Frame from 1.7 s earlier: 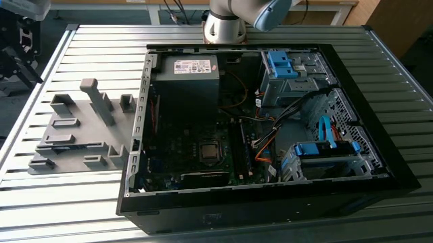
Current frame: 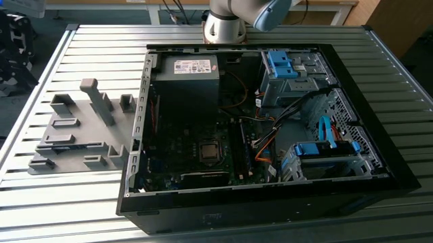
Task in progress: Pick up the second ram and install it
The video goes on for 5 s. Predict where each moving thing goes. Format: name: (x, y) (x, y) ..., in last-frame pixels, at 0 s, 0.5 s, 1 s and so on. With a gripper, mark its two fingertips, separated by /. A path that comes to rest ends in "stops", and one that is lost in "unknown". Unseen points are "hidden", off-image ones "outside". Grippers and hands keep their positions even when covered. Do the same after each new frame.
gripper: (33, 91)/(28, 97) (33, 91)/(28, 98) (36, 88)/(26, 101) (36, 89)/(27, 102) (36, 90)/(27, 103) (37, 92)/(28, 104) (38, 94)/(30, 107) (39, 96)/(31, 109) stops

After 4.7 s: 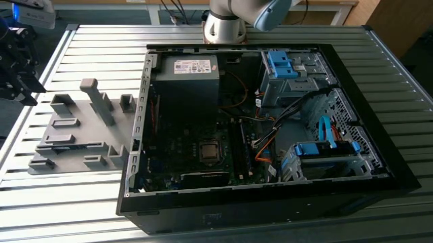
gripper: (41, 99)/(33, 111) (41, 99)/(33, 111) (41, 100)/(33, 112) (41, 102)/(34, 115) (42, 104)/(35, 117) (45, 108)/(38, 120) (45, 108)/(39, 121) (46, 109)/(39, 121) (46, 111)/(40, 123) (48, 113)/(41, 125) (49, 115)/(43, 127)

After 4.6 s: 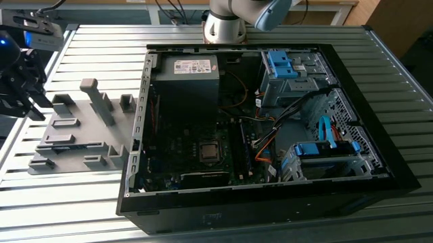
gripper: (48, 113)/(42, 125) (49, 115)/(43, 127) (51, 117)/(44, 129) (51, 117)/(44, 129) (50, 118)/(44, 130) (51, 120)/(45, 132) (53, 122)/(47, 134) (54, 124)/(48, 136) stops

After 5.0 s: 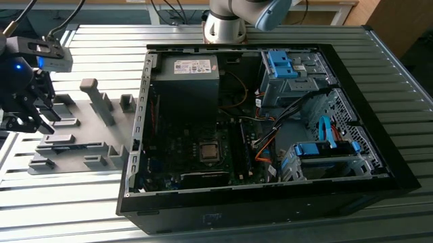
gripper: (56, 126)/(51, 138) (59, 128)/(53, 140) (60, 131)/(55, 143) (62, 134)/(56, 146) (63, 136)/(58, 148) (64, 137)/(59, 149) (66, 139)/(61, 150) (67, 140)/(62, 151) (68, 141)/(63, 153) stops

